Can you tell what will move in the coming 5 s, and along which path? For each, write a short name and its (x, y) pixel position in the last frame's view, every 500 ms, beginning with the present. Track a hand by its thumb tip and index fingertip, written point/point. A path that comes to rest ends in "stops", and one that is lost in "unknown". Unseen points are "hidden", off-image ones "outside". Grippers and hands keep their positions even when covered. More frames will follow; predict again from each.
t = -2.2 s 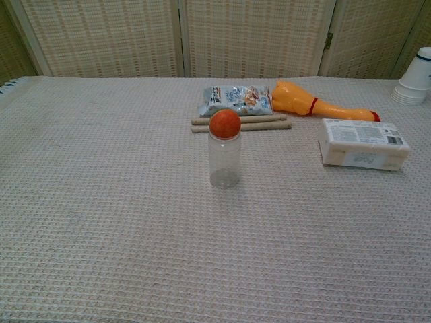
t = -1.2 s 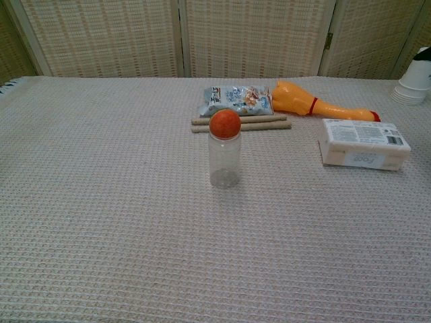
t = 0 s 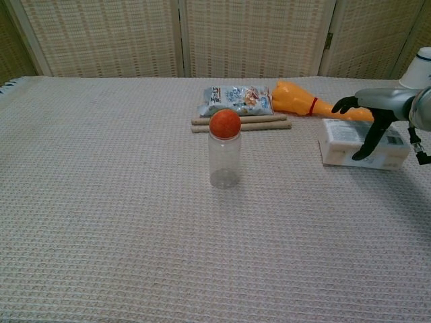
peach and white tissue pack: (362, 143) (364, 145) (364, 141) (329, 118) (327, 128) (333, 133) (344, 136) (347, 135) stops
black and silver robot hand: (353, 158)/(332, 112) (345, 159)/(326, 122) (345, 152)/(334, 117) (319, 113)/(324, 79) (324, 123)/(327, 91) (334, 130)/(336, 95) (350, 136)/(353, 98) (365, 126)/(364, 78) (378, 113)/(372, 52) (387, 126)/(352, 61) (378, 124)/(342, 76)

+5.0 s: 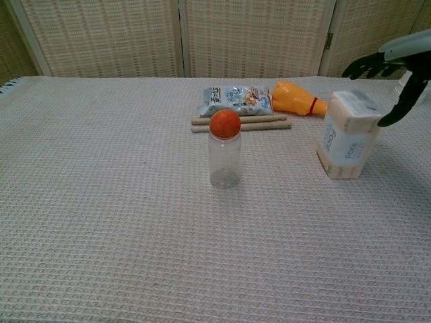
peach and white tissue pack: (348, 134) (348, 134) (348, 134) (349, 134) (350, 131) (334, 115) (317, 111) (303, 120) (310, 132) (319, 140) (322, 142)
black and silver robot hand: (378, 124)/(342, 76) (363, 125)/(330, 79) (364, 128)/(331, 81) (363, 128)/(335, 92) (362, 123)/(339, 88) (350, 108)/(337, 71) (335, 109)/(332, 71) (323, 121)/(322, 84) (336, 136)/(329, 100) (349, 149)/(333, 108) outside

